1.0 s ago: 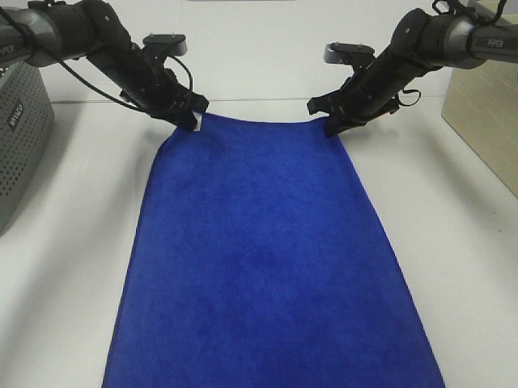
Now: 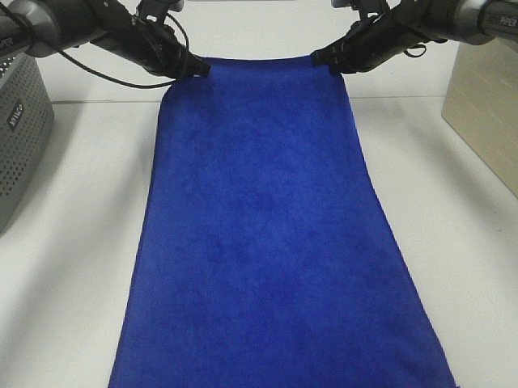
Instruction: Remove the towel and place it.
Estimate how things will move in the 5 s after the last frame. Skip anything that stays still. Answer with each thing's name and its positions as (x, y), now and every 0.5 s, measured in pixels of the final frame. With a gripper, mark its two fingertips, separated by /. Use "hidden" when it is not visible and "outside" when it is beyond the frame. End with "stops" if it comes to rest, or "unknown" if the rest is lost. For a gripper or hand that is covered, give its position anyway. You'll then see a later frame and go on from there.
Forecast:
blue towel: (265, 245) (264, 239) (264, 240) (264, 247) (264, 251) (265, 256) stops
left gripper: (210, 68)/(206, 75) (210, 63)/(206, 70) (210, 68)/(206, 75) (211, 84)/(207, 91) (211, 85)/(206, 93) (209, 83)/(201, 92) (209, 85)/(194, 95) (165, 73)/(121, 68) outside outside outside
right gripper: (312, 57)/(315, 65) (312, 58)/(315, 65) (312, 60)/(315, 67) (309, 77)/(313, 84) (308, 81)/(316, 89) (310, 84)/(330, 92) (313, 91)/(348, 89) (343, 46)/(393, 43) outside outside outside

